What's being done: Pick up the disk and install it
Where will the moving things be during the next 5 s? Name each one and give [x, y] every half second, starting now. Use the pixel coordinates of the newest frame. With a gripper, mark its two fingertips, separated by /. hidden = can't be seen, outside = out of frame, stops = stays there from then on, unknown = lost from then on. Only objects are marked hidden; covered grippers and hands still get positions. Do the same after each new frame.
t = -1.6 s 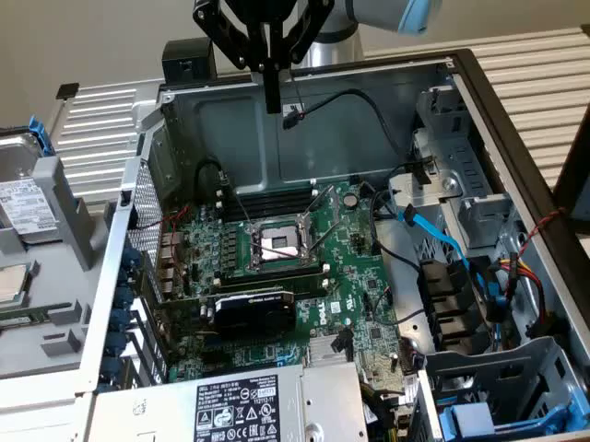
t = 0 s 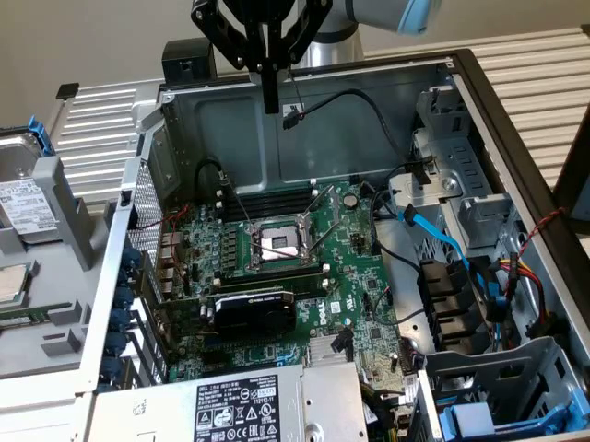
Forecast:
black two-finger gripper: [269, 112]/[276, 111] [256, 114]/[263, 113] [243, 116]/[249, 115] [224, 119]/[230, 118] [201, 122]/[207, 121] [181, 123]/[187, 122] [165, 121]/[171, 120] [147, 121]/[153, 120] [128, 121]/[135, 120] [110, 121]/[116, 120] [91, 121]/[98, 120]

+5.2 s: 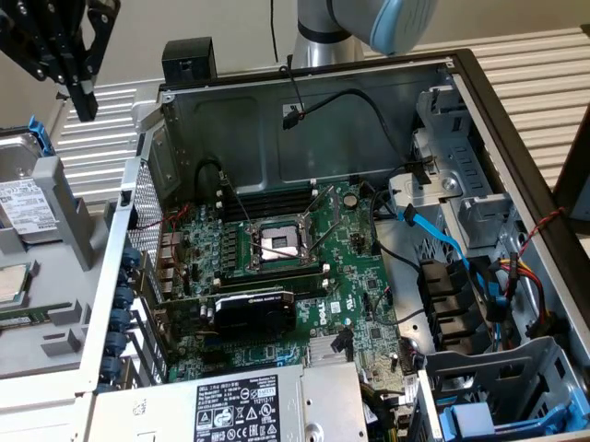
black two-finger gripper: [84, 121]/[90, 120] [64, 124]/[71, 123] [44, 127]/[50, 126] [23, 130]/[30, 128] [7, 130]/[11, 127] outside outside outside outside outside outside

